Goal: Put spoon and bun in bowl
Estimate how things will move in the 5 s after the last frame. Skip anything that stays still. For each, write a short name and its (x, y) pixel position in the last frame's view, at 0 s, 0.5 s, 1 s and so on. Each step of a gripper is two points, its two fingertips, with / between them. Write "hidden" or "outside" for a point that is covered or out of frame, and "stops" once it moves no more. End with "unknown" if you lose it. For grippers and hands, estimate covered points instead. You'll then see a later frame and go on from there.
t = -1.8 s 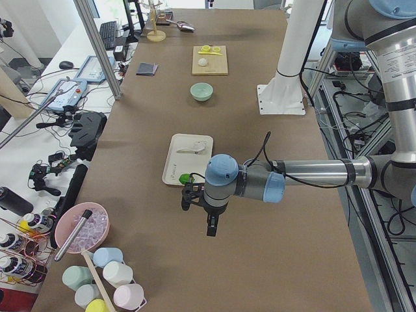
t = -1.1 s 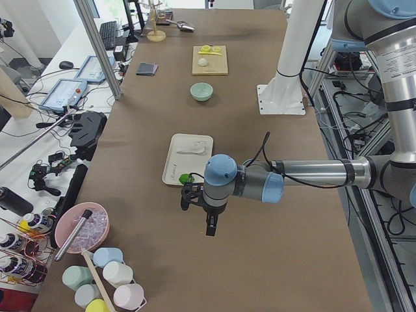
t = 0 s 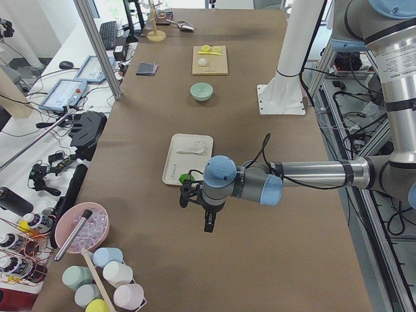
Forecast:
white spoon: (192, 150) (192, 150) (192, 150) (192, 150) (192, 150) (192, 150) (192, 150) (191, 145) (190, 137) (188, 129) (190, 115)
robot's left gripper: (208, 227)/(211, 204) (208, 227)/(211, 203) (195, 211)/(198, 189) (179, 168)/(181, 150) (180, 149)/(182, 133) (179, 150)/(182, 137) (182, 154)/(184, 143) (185, 156)/(186, 146) (185, 151)/(186, 149) (183, 142)/(184, 139) (182, 116)/(183, 114)
robot's right gripper: (213, 6)/(211, 1) (213, 5)/(211, 1) (212, 5)/(211, 0) (212, 5)/(210, 1) (208, 12)/(207, 8) (206, 25)/(206, 21) (207, 36)/(205, 31) (208, 41)/(206, 36) (208, 42)/(206, 37) (208, 47)/(207, 42) (207, 53)/(205, 47)

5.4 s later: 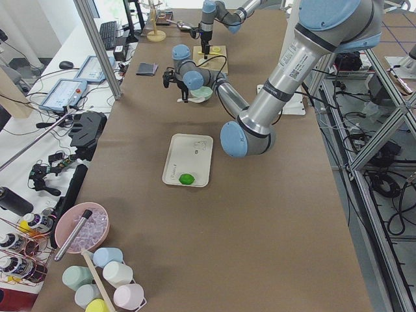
white spoon: (193, 99) (198, 87) (197, 84) (197, 86) (196, 90) (196, 92) hidden hidden hidden hidden (196, 92)
white bun: (203, 62) hidden hidden hidden hidden hidden hidden hidden hidden hidden (206, 92)
robot's left gripper: (187, 101)/(187, 99) (192, 91)/(192, 88) (192, 86)/(192, 84) (191, 89)/(191, 86) (190, 90)/(190, 78) (184, 105)/(186, 92) (177, 124)/(181, 109) (176, 127)/(181, 112) (177, 134)/(181, 119) (174, 161)/(181, 145) (176, 195)/(185, 176)
robot's right gripper: (205, 58)/(202, 52) (203, 60)/(201, 55) (203, 61)/(203, 59) (203, 60)/(203, 60) (201, 61)/(201, 61) (199, 67)/(199, 66) (202, 78)/(202, 78) (205, 86)/(205, 84) (205, 72)/(206, 65) (200, 43)/(200, 37) (205, 21)/(203, 15)

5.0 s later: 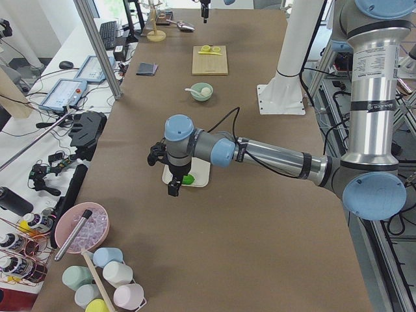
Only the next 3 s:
robot's left gripper: (176, 194)/(185, 176) (184, 218)/(193, 197) (189, 220)/(196, 198) (192, 215)/(198, 192) stops
robot's right gripper: (205, 21)/(203, 15) (209, 13)/(207, 7) (209, 10)/(207, 4) stops

